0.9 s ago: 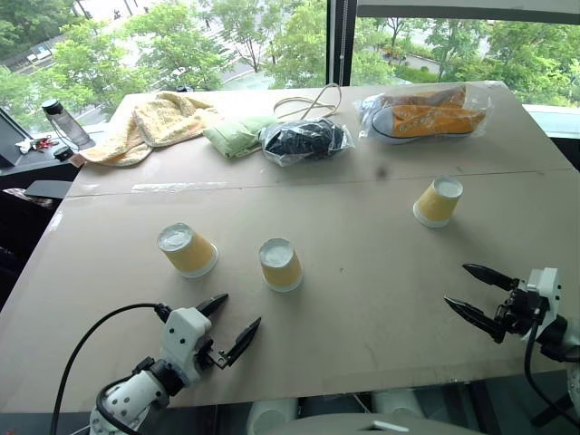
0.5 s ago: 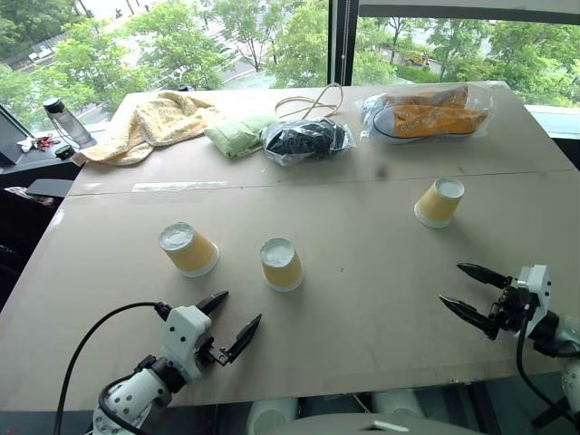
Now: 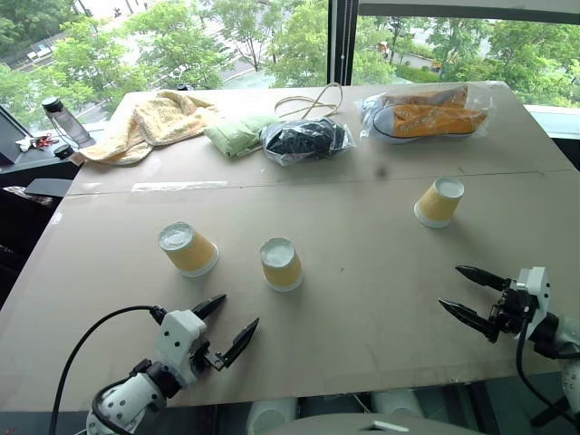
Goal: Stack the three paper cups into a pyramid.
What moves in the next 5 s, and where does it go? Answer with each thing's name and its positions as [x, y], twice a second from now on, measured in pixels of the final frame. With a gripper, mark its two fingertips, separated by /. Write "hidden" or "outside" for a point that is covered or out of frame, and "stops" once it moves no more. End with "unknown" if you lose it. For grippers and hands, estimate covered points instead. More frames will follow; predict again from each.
yellow paper cup: [280, 265] [280, 265] [280, 265] [280, 265] [279, 264] [319, 249] [362, 240] [376, 238] stops
yellow paper cup: [186, 249] [186, 249] [186, 249] [186, 249] [186, 249] [186, 249] [186, 249] [186, 249] [186, 249] [186, 248] [197, 245]
left gripper: [227, 295]/[259, 317] [189, 279]/[218, 315] [145, 274]/[178, 314] [150, 279]/[179, 321] [156, 280]/[184, 323] [217, 264]/[237, 315] [261, 251]/[273, 304] [266, 245]/[276, 297] [148, 205]/[197, 218] [156, 220]/[202, 229] [176, 228]/[211, 232]
right gripper: [455, 267]/[439, 300] [368, 250]/[356, 291] [309, 241]/[299, 288] [281, 229]/[269, 275] [275, 235]/[264, 270] [320, 225]/[307, 252] [367, 217]/[350, 239] [390, 211]/[366, 240] [386, 188]/[369, 234] [376, 194]/[363, 242] [376, 199]/[364, 248]

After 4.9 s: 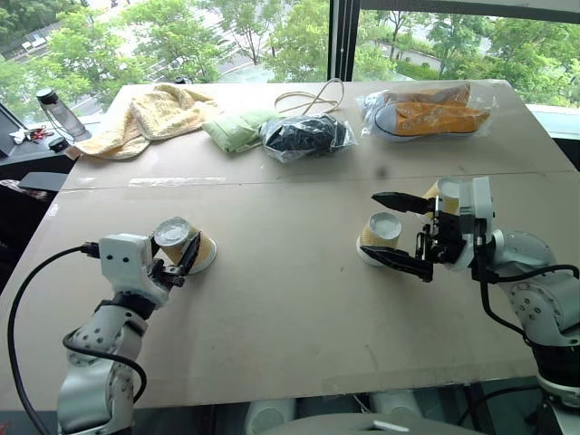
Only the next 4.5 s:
yellow paper cup: [186, 246] [243, 240] [299, 235] [339, 233] [342, 234] [342, 234] [342, 234] [338, 234] stops
yellow paper cup: [438, 202] [441, 202] [443, 203] [445, 203] [445, 203] [445, 203] [445, 203] [440, 200] [417, 182] [382, 193]
left gripper: [163, 229]/[199, 232] [226, 222]/[257, 231] [289, 215]/[314, 230] [331, 212]/[353, 231] [343, 207]/[366, 237] [342, 186]/[365, 225] [352, 179]/[376, 224] [350, 179]/[375, 224] [318, 193]/[341, 237] [293, 208]/[313, 254]
right gripper: [371, 197]/[360, 247] [395, 211]/[380, 256] [419, 225]/[400, 265] [435, 234]/[413, 272] [444, 228]/[419, 263] [471, 198]/[435, 216] [478, 185]/[440, 196] [463, 180]/[433, 190] [438, 158]/[413, 174] [397, 163]/[378, 188]

